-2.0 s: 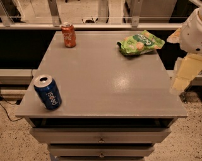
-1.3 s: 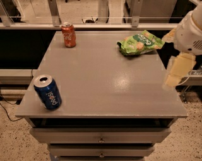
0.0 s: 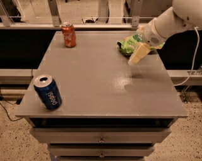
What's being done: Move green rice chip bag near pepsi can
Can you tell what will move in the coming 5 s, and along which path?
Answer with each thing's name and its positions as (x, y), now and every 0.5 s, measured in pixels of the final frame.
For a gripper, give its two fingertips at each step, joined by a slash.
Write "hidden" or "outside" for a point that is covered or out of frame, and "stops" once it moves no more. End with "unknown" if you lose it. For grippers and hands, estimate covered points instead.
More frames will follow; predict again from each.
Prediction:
green rice chip bag: (140, 44) (140, 44) (140, 44) (140, 44) (139, 44) (136, 50) stops
robot gripper: (130, 64)/(137, 31) (129, 60)/(137, 30) (130, 59)/(139, 32) (130, 55)/(137, 35) (130, 52)/(136, 37) (128, 47)/(129, 44) (123, 50)/(124, 47) (123, 51)/(123, 44) (124, 55)/(128, 35) (125, 59)/(132, 25) (126, 60)/(135, 24)

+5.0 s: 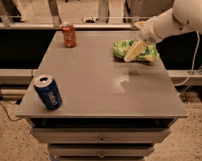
green rice chip bag: (135, 51) (135, 51) (135, 51) (135, 49) (134, 48) (135, 46) (134, 42) (127, 44) (118, 50) (110, 55) (104, 60)
robot gripper: (126, 60)/(135, 24) (124, 61)/(134, 28) (123, 60)/(133, 33) (123, 54)/(129, 39) (124, 51)/(129, 40) (125, 47)/(129, 36) (124, 44)/(128, 33) (117, 46)/(120, 35) (109, 52)/(111, 40) (101, 58)/(103, 45) (96, 63)/(97, 50)

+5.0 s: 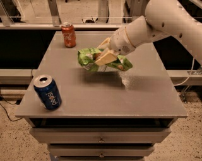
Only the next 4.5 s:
green rice chip bag: (104, 60) (97, 65) (93, 67) (91, 69) (90, 69) (89, 71) (84, 78) stops
robot gripper: (96, 63)/(97, 50) (89, 68)/(90, 54) (85, 70)/(86, 56) (83, 71)/(84, 58) (82, 72)/(83, 58) (84, 75)/(84, 55) (89, 84)/(86, 47) (96, 82)/(93, 43) (110, 77)/(104, 37) (119, 74)/(112, 33)

